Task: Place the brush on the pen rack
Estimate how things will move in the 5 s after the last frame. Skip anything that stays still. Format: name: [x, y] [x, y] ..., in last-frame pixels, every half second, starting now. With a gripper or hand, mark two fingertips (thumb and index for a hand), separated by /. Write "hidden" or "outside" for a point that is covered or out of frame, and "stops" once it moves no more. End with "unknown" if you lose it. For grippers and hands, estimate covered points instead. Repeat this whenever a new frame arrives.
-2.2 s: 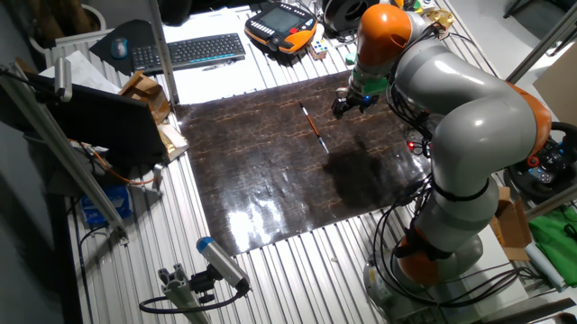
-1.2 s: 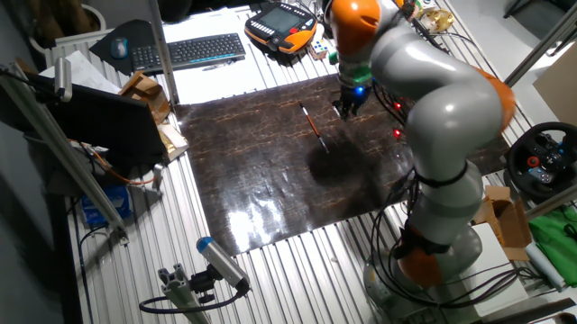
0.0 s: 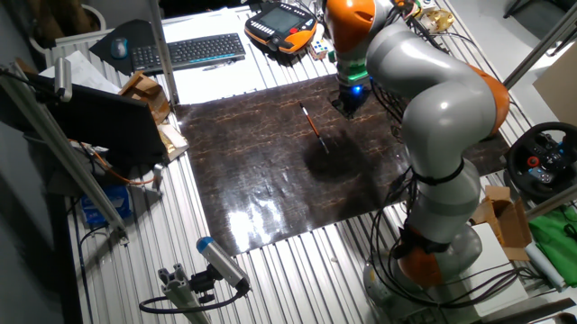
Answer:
gripper: [348, 117]/[348, 117] [348, 117]/[348, 117] [348, 117]/[348, 117] [346, 117]/[346, 117] [330, 116]/[330, 116] [324, 122]/[324, 122] [322, 124]/[322, 124] [321, 124]/[321, 124] [315, 125]/[318, 125] [311, 128]/[319, 126] [310, 129]/[317, 127]

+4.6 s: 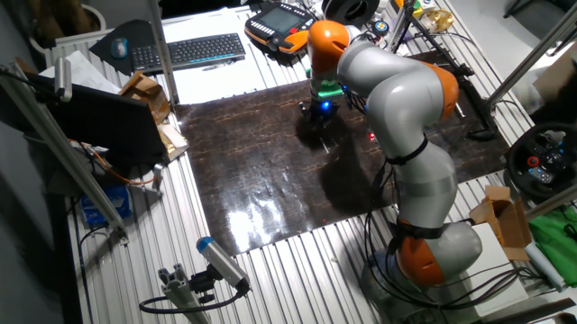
orange-handled writing brush: [314, 127] [314, 127] [314, 127] [314, 127] [314, 127] [314, 127] [316, 125] [323, 122] [329, 118] [336, 110] [341, 106]
gripper: [311, 128]/[319, 126] [310, 129]/[317, 127] [310, 130]/[316, 128] [310, 131]/[316, 129] [311, 131]/[314, 130] [311, 130]/[312, 130] [312, 127]/[313, 126] [317, 120]/[318, 120] [324, 117]/[325, 117] [332, 108]/[333, 108] [339, 104]/[340, 104]

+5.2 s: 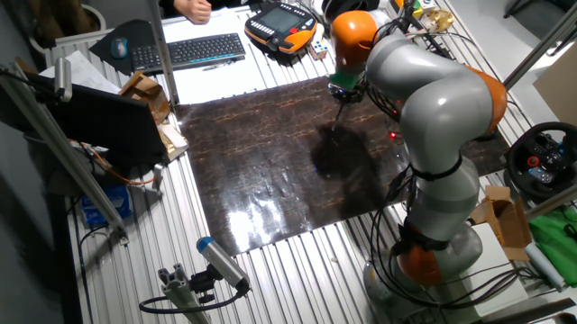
orange-handled writing brush: [343, 104] [338, 104] [338, 103] [342, 100] [354, 94] [368, 91] [379, 87] [368, 95] [366, 95] [374, 93] [382, 91]
gripper: [341, 103]/[342, 103] [336, 102]/[337, 102] [336, 101]/[337, 102] [336, 101]/[337, 102] [351, 97]/[352, 98] [365, 95]/[366, 96] [372, 92]/[373, 93] [368, 92]/[369, 93] [369, 92]/[369, 93] [377, 91]/[378, 92] [387, 86]/[388, 87]

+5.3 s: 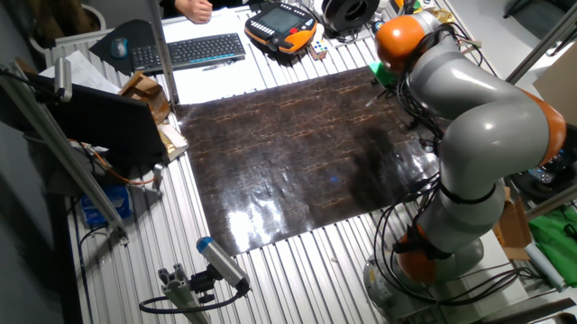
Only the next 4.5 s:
orange-handled writing brush: [387, 90] [390, 90] [394, 91] [396, 93] stops
human hand: [211, 6]/[207, 12] [211, 6]/[207, 12] [211, 6]/[207, 12] [211, 6]/[207, 12] [211, 6]/[207, 12] [211, 6]/[207, 12] [211, 6]/[207, 12] [211, 6]/[207, 12] [218, 19]/[216, 26] [225, 31]/[225, 40]
gripper: [389, 86]/[390, 87] [393, 87]/[394, 88] [396, 86]/[397, 87] [398, 87]/[398, 88] [396, 88]/[396, 89] [394, 88]/[397, 91] [384, 94]/[384, 94] [369, 98]/[369, 98] [356, 108]/[356, 108] [354, 118]/[354, 118]

